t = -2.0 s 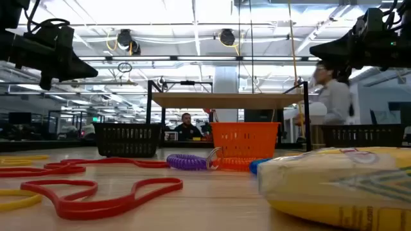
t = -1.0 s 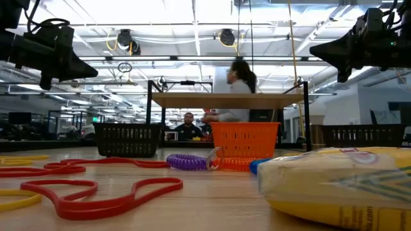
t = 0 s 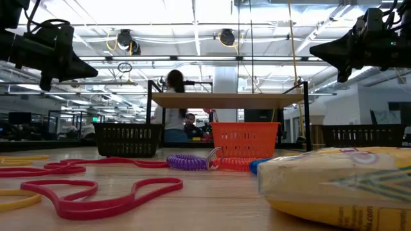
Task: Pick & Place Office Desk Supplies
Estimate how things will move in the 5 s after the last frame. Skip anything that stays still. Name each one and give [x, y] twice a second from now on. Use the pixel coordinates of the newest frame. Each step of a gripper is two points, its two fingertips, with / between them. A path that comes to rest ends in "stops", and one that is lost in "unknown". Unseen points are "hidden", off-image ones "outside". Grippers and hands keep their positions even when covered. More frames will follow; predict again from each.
yellow rubber band: [14, 160] [14, 160] [14, 160] [14, 160] [14, 160] [14, 160] [14, 160] [27, 145] [40, 129] [53, 114] [63, 85]
robot's left gripper: [97, 74]/[98, 72] [97, 73]/[98, 72] [98, 73]/[99, 71] [106, 34]/[106, 34] [96, 53]/[96, 52] [49, 107]/[50, 99] [14, 133]/[27, 125] [3, 162]/[12, 163] [12, 169]/[12, 169] [67, 83]/[67, 83] [78, 27]/[78, 27]

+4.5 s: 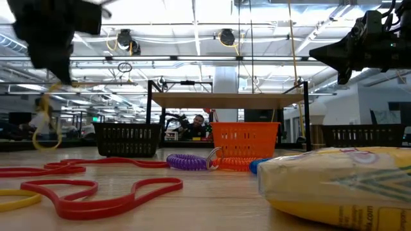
yellow rubber band: [53, 114] [63, 85] [73, 56] [94, 58] [124, 100] [128, 126] hidden hidden hidden hidden hidden
robot's left gripper: [67, 83]/[67, 83] [78, 27]/[78, 27] [73, 36]/[73, 36] [114, 32]/[114, 32] [137, 82]/[137, 82] [130, 112]/[130, 112] [126, 114]/[130, 110] [123, 45]/[122, 39] [118, 40]/[118, 40] [116, 61]/[116, 61] [115, 76]/[115, 76]

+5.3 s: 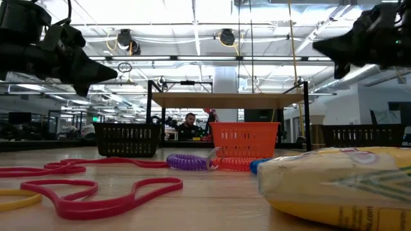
red spiral wrist coil: hidden hidden hidden hidden hidden hidden [394, 133] hidden [322, 17] [284, 24] [253, 114]
robot's right gripper: [314, 50]/[314, 50] [317, 34]/[316, 35] [343, 42]/[333, 49] [384, 83]/[354, 90] outside/[378, 110] [409, 123]/[386, 124] [390, 115]/[389, 115] outside outside [301, 5]/[301, 5] [262, 80]/[262, 80]

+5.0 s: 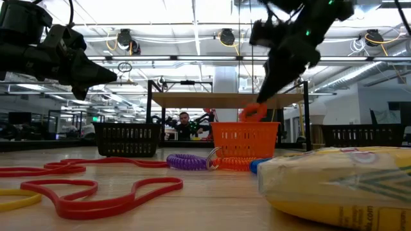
red spiral wrist coil: [253, 114] [250, 127] hidden hidden hidden hidden hidden hidden hidden hidden hidden
robot's left gripper: [117, 78]/[117, 77] [117, 79]/[116, 77] [117, 79]/[116, 77] [117, 77]/[117, 76] [118, 76]/[118, 75] [115, 72]/[114, 71] [112, 77]/[112, 76] [110, 85]/[110, 83] stops
robot's right gripper: [262, 80]/[262, 80] [256, 97]/[256, 97] [257, 79]/[256, 84] outside outside [324, 24]/[324, 24] [319, 25]/[319, 25] [352, 57]/[349, 63] [344, 91]/[343, 107] [360, 120]/[357, 126] [392, 122]/[381, 129]

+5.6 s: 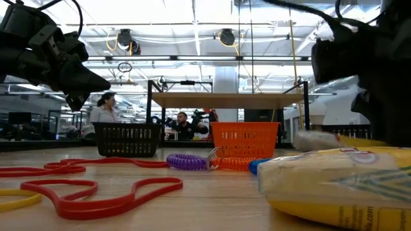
yellow crayon box: [344, 146] [307, 12] hidden [304, 80] [307, 88] [310, 93] [311, 80] [338, 88] [356, 108] [361, 126] hidden
robot's right gripper: [373, 131]/[368, 135] [321, 20]/[316, 33] outside [303, 54]/[301, 59] [316, 91]/[314, 94] [317, 92]/[314, 95] [316, 88]/[314, 91] [346, 72]/[346, 75] [375, 97]/[378, 98] [381, 102]/[384, 103] [368, 100]/[372, 101]

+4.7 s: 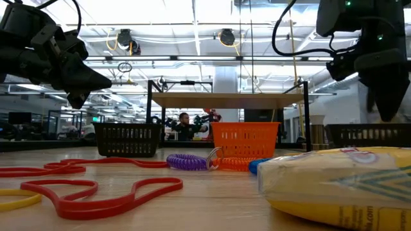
robot's left gripper: [111, 84]/[111, 83] [111, 84]/[110, 83] [111, 84]/[111, 83] [112, 84]/[112, 83] [114, 94]/[113, 93] [116, 76]/[116, 76] [110, 57]/[110, 57] [121, 87]/[120, 86] [33, 115]/[13, 114] [57, 129]/[38, 121] [54, 173]/[37, 175]
robot's right gripper: [378, 103]/[381, 104] [319, 69]/[319, 75] outside/[317, 1] [316, 31]/[315, 31] [316, 40]/[316, 41] [312, 47]/[312, 47] [311, 52]/[311, 52] [311, 52]/[311, 52] [311, 58]/[311, 58] [311, 49]/[311, 49] [311, 57]/[311, 57]

